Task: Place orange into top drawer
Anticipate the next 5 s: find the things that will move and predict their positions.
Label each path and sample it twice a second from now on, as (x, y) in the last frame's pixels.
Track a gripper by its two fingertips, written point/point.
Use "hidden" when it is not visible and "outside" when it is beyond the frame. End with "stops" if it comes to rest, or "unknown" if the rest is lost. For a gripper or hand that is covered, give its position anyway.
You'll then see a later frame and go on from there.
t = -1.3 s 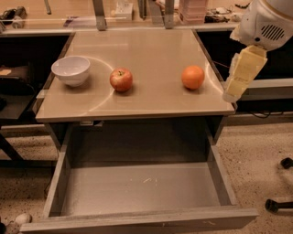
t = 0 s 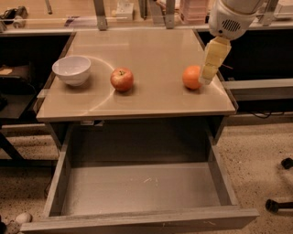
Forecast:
gripper with yellow fingers: (205, 82)/(210, 37) (200, 82)/(205, 41) (196, 82)/(200, 45) (193, 84)/(197, 50) (192, 87)/(197, 54) (191, 90)/(196, 58) (190, 92)/(195, 61) (190, 92)/(195, 64) (190, 90)/(193, 68) (190, 88)/(192, 71) (193, 87)/(194, 69)

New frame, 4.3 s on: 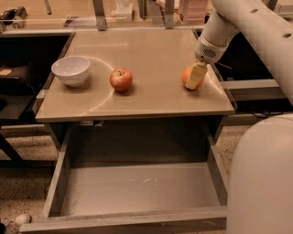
orange: (193, 78) (194, 76) (201, 80) (210, 90) (211, 98) (205, 107) (191, 128) (179, 144) (169, 153) (156, 164) (151, 171)
gripper with yellow fingers: (190, 88)/(192, 71) (192, 87)/(194, 70) (199, 92)/(200, 73) (208, 104)/(208, 82) (208, 113)/(209, 90) (202, 122)/(203, 99) (188, 144)/(189, 120) (177, 160)/(177, 136) (167, 170)/(167, 146) (154, 180)/(155, 158) (147, 186)/(149, 165)

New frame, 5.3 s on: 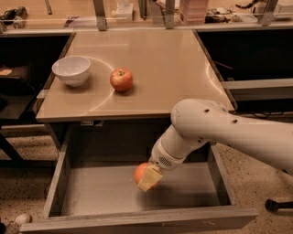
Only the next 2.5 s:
orange: (147, 175) (144, 179) (142, 181) stops
gripper with yellow fingers: (142, 189)/(145, 170) (139, 191)/(141, 173) (136, 192)/(139, 175) stops

